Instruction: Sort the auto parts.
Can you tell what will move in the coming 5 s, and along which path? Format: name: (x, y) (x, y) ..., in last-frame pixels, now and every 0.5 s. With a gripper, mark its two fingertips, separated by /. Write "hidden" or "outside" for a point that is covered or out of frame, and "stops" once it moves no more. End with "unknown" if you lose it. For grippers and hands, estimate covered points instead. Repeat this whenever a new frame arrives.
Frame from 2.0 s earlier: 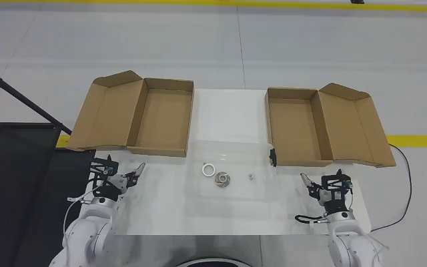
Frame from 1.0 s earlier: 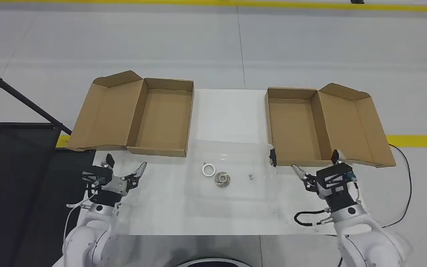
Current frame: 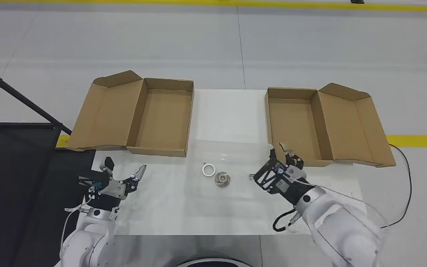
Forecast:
small silver screw: (250, 176) hidden hidden hidden hidden hidden hidden hidden hidden (269, 139) (280, 130)
right gripper: (252, 176)/(281, 144) (244, 178)/(266, 143) (243, 184)/(261, 151) (243, 185)/(259, 154) (245, 181)/(257, 162) (248, 178)/(255, 170) (248, 177)/(252, 173) (248, 176)/(251, 172) (256, 148)/(259, 144) (268, 140)/(271, 137) (279, 131)/(282, 128)

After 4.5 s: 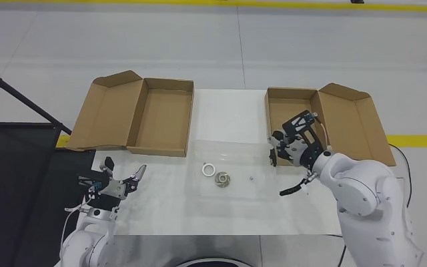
small silver screw: (269, 139) (280, 130) (290, 121) hidden hidden hidden hidden hidden (289, 127) stops
right gripper: (268, 140)/(271, 137) (279, 131)/(282, 128) (290, 122)/(292, 119) (289, 123)/(293, 121) (286, 126)/(293, 124) (284, 124)/(300, 119) (277, 125)/(303, 113) (264, 142)/(288, 114) (250, 168)/(269, 139) (247, 181)/(260, 161) (249, 183)/(256, 171)

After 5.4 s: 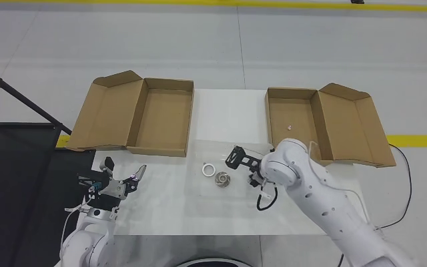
small silver screw: hidden hidden (286, 108) (289, 108) (287, 121) hidden hidden hidden (294, 145) (294, 145) hidden
left gripper: (108, 157)/(145, 165) (108, 157)/(145, 165) (108, 157)/(145, 165) (108, 157)/(145, 165) (108, 157)/(145, 165) (108, 157)/(145, 165) (108, 157)/(145, 165) (108, 157)/(145, 165) (108, 157)/(145, 165) (110, 155)/(147, 164) (113, 146)/(151, 161)
right gripper: (250, 180)/(254, 176) (244, 165)/(247, 162) (274, 126)/(277, 122) (289, 110)/(292, 107) (287, 127)/(290, 123) (292, 141)/(295, 138) (291, 143)/(296, 140) (289, 140)/(305, 135) (288, 126)/(319, 119) (287, 121)/(324, 113) (279, 130)/(315, 115)

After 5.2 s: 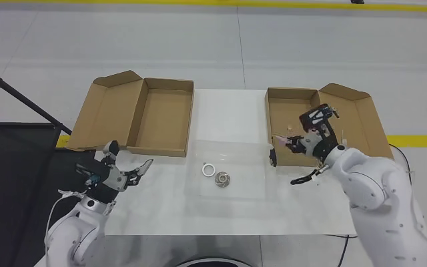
round metal impeller: (222, 179) (222, 179) (222, 179) (222, 179) (222, 179) (222, 179) (222, 177) (223, 173) (248, 151) (274, 129) (288, 126)
right gripper: (274, 136)/(310, 116) (257, 149)/(289, 122) (239, 163)/(265, 132) (221, 179)/(236, 151) (220, 182)/(231, 161) (219, 185)/(227, 171) (220, 181)/(225, 173) (220, 176)/(225, 169) (246, 155)/(250, 147) (272, 134)/(276, 125) (286, 130)/(290, 122)

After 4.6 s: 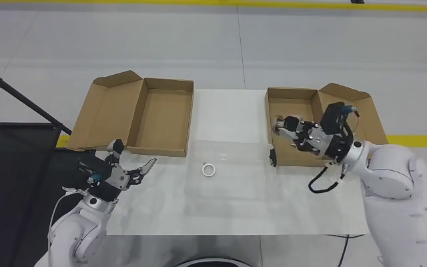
round metal impeller: (279, 125) (290, 126) (298, 130) (303, 134) stops
left gripper: (119, 140)/(156, 159) (119, 140)/(156, 159) (119, 140)/(156, 159) (119, 140)/(156, 159) (122, 137)/(159, 159) (139, 129)/(170, 160) (170, 122)/(189, 161) (196, 125)/(208, 165) (208, 142)/(216, 182) (209, 150)/(218, 186) (207, 151)/(217, 186)
right gripper: (278, 129)/(281, 121) (288, 130)/(292, 123) (296, 133)/(301, 127) (299, 137)/(307, 130) (293, 132)/(315, 124) (283, 132)/(319, 115) (278, 151)/(316, 121) (280, 166)/(317, 131) stops

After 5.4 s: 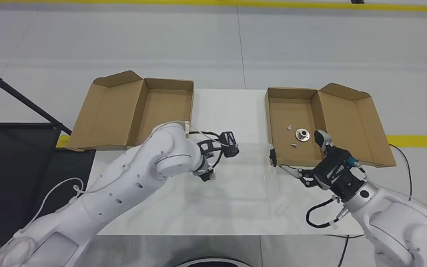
white ring: hidden hidden hidden hidden hidden (211, 150) (193, 147) (179, 134) (167, 113) (162, 103) (165, 111)
left gripper: (207, 157)/(214, 178) (208, 160)/(215, 176) (209, 162)/(216, 179) (207, 164)/(213, 177) (209, 163)/(215, 175) (209, 145)/(218, 159) (192, 139)/(199, 154) (175, 126)/(184, 141) (162, 106)/(174, 117) (156, 98)/(169, 105) (159, 107)/(170, 115)

